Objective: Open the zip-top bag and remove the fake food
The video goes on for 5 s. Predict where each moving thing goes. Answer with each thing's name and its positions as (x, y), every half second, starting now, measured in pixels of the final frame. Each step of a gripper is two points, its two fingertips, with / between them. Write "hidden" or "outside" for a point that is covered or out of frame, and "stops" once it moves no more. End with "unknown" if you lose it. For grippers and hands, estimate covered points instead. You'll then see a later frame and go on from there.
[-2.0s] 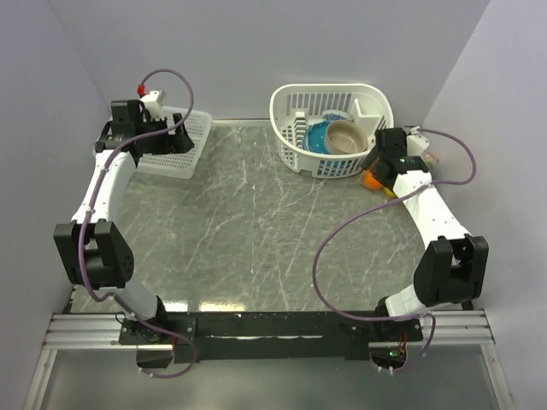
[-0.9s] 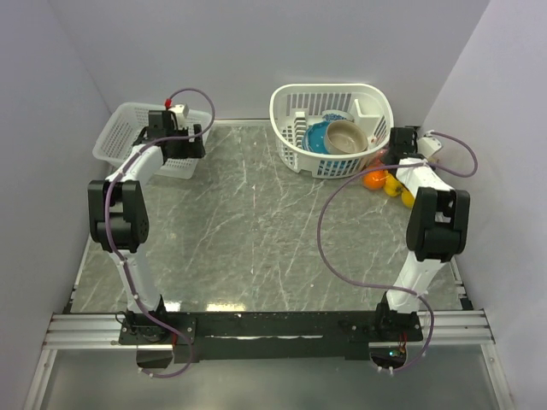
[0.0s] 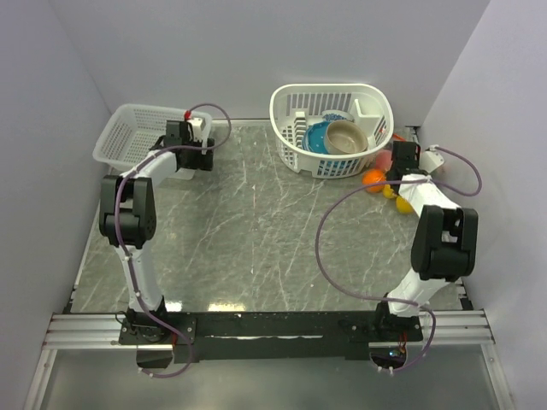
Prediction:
white perforated rectangular basket: (154, 142) (179, 164) (214, 197) (218, 205) (218, 205) (221, 208) (234, 224) (252, 247) (267, 249) (294, 239) (291, 227)
clear zip-top bag of fake fruit: (397, 173) (383, 196) (372, 211) (370, 214) (370, 214) (368, 212) (367, 212) (371, 209) (368, 200) (345, 177) (318, 166)
purple fake eggplant: hidden hidden (372, 191) (372, 191) (370, 191) (365, 189) (364, 189) (365, 187) (355, 183) (319, 165) (287, 159)
robot's left gripper: (190, 163)/(213, 166) (215, 195)/(226, 200) (245, 246)/(252, 263) (168, 142)/(193, 156) (152, 174)/(176, 178) (177, 192)/(198, 199) (199, 199)/(217, 209) (223, 214)/(238, 224) (251, 217)/(254, 219) (266, 211)/(269, 212) (225, 218)/(245, 211)
robot's right gripper: (397, 183)/(397, 183) (383, 197)/(383, 197) (388, 192)/(388, 192) (391, 196)/(409, 219) (419, 221)/(430, 246) (401, 209)/(410, 232) (395, 197)/(402, 220) (397, 206)/(397, 206) (403, 181)/(403, 181) (389, 142)/(389, 142) (328, 143)/(328, 143)

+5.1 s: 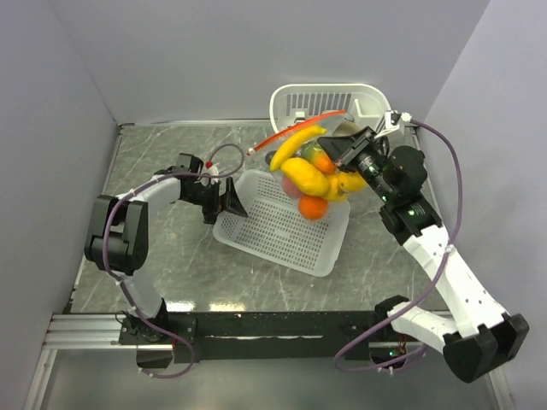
white perforated rectangular basket: (282, 222) (286, 224) (290, 222) (290, 222) (295, 223) (323, 230) stops
clear zip-top bag of fake fruit: (309, 166) (306, 169) (266, 157) (170, 159) (188, 210) (217, 185) (209, 182) (208, 171) (218, 148) (228, 131) (227, 135)
purple fake eggplant: (279, 161) (277, 164) (237, 158) (138, 163) (164, 206) (194, 183) (183, 183) (178, 163) (186, 135) (196, 119) (194, 134)
robot's left gripper: (231, 224)/(247, 215) (223, 231)/(225, 220) (138, 158)/(146, 162) (119, 189)/(128, 190) (138, 191)/(148, 197) (159, 204)/(168, 214) (155, 192)/(165, 206) (156, 146)/(164, 165) (148, 70)/(166, 84) (168, 133)/(165, 121) (173, 121)/(175, 121)
robot's right gripper: (319, 138)/(319, 138) (315, 143)/(315, 143) (276, 128)/(276, 128) (168, 137)/(168, 137) (208, 191)/(208, 191) (225, 169)/(225, 169) (218, 162)/(218, 162) (218, 157)/(218, 157) (258, 102)/(258, 102) (254, 102)/(254, 102) (248, 106)/(248, 106)

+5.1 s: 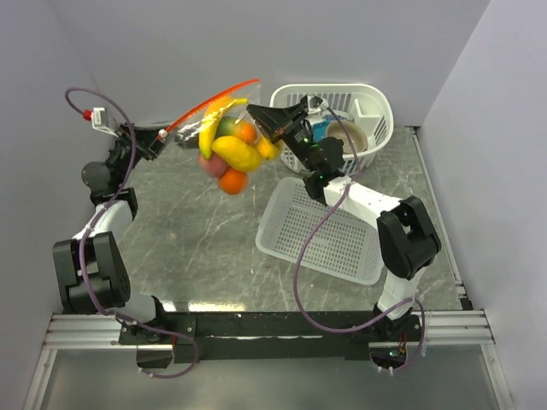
clear zip-top bag of fake fruit: (227, 137) (236, 133) (240, 127) (234, 132) (231, 136) (229, 142) (221, 154) (199, 183) (199, 211) (210, 229) (210, 234)
purple fake eggplant: (193, 137) (204, 135) (207, 124) (203, 128) (201, 128) (199, 130) (195, 137) (189, 166) (196, 194) (212, 218) (214, 225)
robot's left gripper: (176, 127)/(178, 127) (182, 152)/(184, 151) (190, 140)/(194, 146) (187, 136)/(192, 141) (186, 135)/(191, 139) (185, 136)/(186, 138) (182, 137)/(182, 137) (178, 154)/(178, 154) (193, 204)/(193, 204) (201, 200)/(201, 201) (202, 200)/(202, 201)
robot's right gripper: (249, 105)/(249, 105) (268, 97)/(268, 97) (257, 102)/(257, 102) (251, 108)/(251, 108) (246, 114)/(246, 114) (246, 116)/(246, 116) (238, 134)/(236, 138) (241, 152)/(254, 152) (222, 179)/(236, 160) (217, 191)/(226, 173) (205, 209)/(214, 187)

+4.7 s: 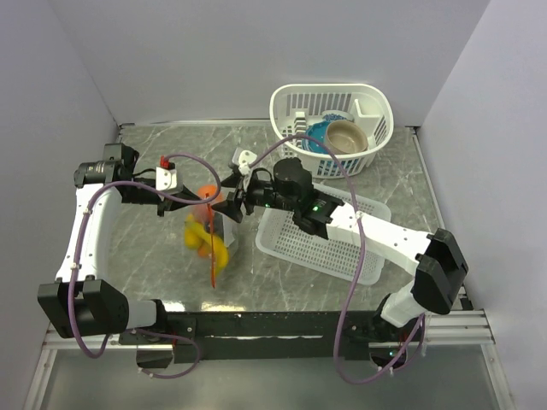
clear zip-top bag of fake fruit: (209, 235) (211, 234) (212, 233) (212, 236) (215, 234) (219, 233) (218, 221) (224, 212) (215, 212) (211, 216) (214, 219)
purple fake eggplant: (214, 225) (215, 225) (215, 224) (216, 226) (220, 223) (224, 220) (221, 202) (221, 192) (214, 194) (212, 198) (216, 204)
robot's left gripper: (201, 200)/(201, 201) (202, 200)/(202, 200) (203, 198)/(203, 199) (202, 175)/(204, 208) (205, 164)/(206, 197) (212, 176)/(212, 209) (222, 178)/(220, 210) (219, 176)/(217, 205) (210, 173)/(211, 192) (209, 187)/(209, 188) (207, 192)/(207, 193)
robot's right gripper: (211, 206)/(220, 184) (193, 204)/(204, 184) (197, 200)/(205, 189) (201, 208)/(203, 204) (202, 196)/(204, 192) (207, 207)/(208, 204) (205, 180)/(207, 177) (201, 164)/(203, 161) (187, 170)/(188, 167) (193, 173)/(195, 170) (208, 184)/(221, 165)

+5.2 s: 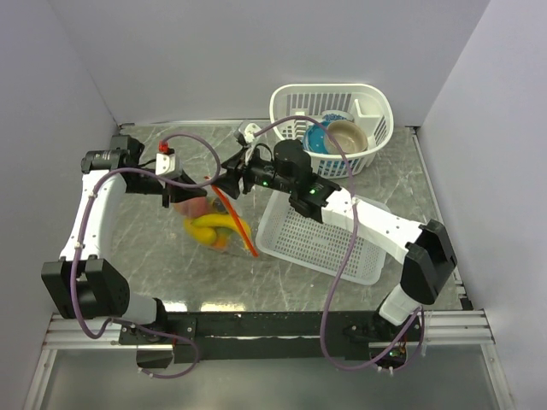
clear zip-top bag of fake fruit: (215, 220) (215, 220) (216, 220) (216, 220) (217, 221) (218, 223) (226, 213) (222, 216) (224, 214) (212, 210) (192, 195)
purple fake eggplant: (218, 206) (218, 207) (218, 206) (219, 206) (220, 207) (221, 208) (225, 197) (222, 199) (222, 198) (212, 195) (190, 180)
robot's left gripper: (207, 192)/(207, 193) (207, 192)/(207, 193) (207, 192)/(207, 193) (207, 193)/(207, 194) (207, 193)/(207, 194) (209, 186)/(209, 190) (214, 173)/(214, 188) (211, 180)/(211, 183) (208, 181)/(208, 181) (204, 181)/(204, 181) (180, 151)/(180, 151)
robot's right gripper: (211, 180)/(221, 165) (208, 183)/(217, 167) (206, 184)/(215, 170) (207, 181)/(210, 177) (214, 188)/(215, 186) (221, 198)/(222, 197) (207, 172)/(208, 171) (209, 178)/(210, 177) (209, 181)/(210, 180) (229, 202)/(230, 200) (241, 221)/(242, 220)

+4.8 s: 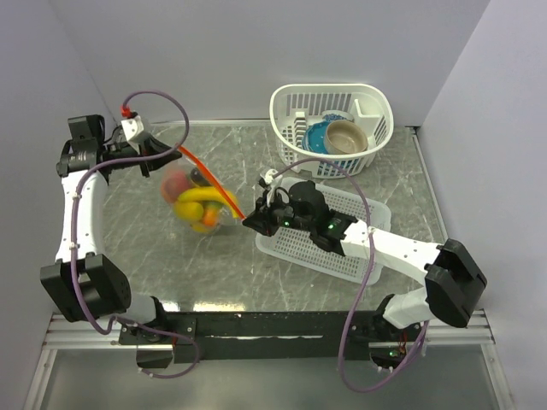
clear zip-top bag of fake fruit: (200, 194) (173, 196) (159, 211) (166, 229) (174, 251) (180, 255) (185, 256) (186, 256) (186, 256) (190, 252) (201, 244)
purple fake eggplant: (200, 178) (169, 184) (171, 201) (185, 218) (193, 251) (205, 277) (216, 299) (224, 299) (241, 290) (254, 243) (303, 235)
robot's left gripper: (181, 154)/(181, 154) (153, 160)/(153, 160) (180, 186)/(180, 187) (179, 197)/(186, 216) (130, 218)/(145, 225) (160, 242)/(166, 243) (167, 177)/(172, 180) (164, 204)/(175, 209) (143, 217)/(160, 226) (156, 231)/(172, 240) (179, 229)/(186, 233)
robot's right gripper: (243, 222)/(244, 221) (209, 247)/(214, 239) (212, 232)/(225, 220) (222, 209)/(232, 206) (227, 222)/(235, 219) (228, 228)/(235, 225) (227, 247)/(240, 239) (212, 299)/(222, 279) (230, 295)/(235, 284) (236, 245)/(243, 235) (297, 227)/(307, 223)

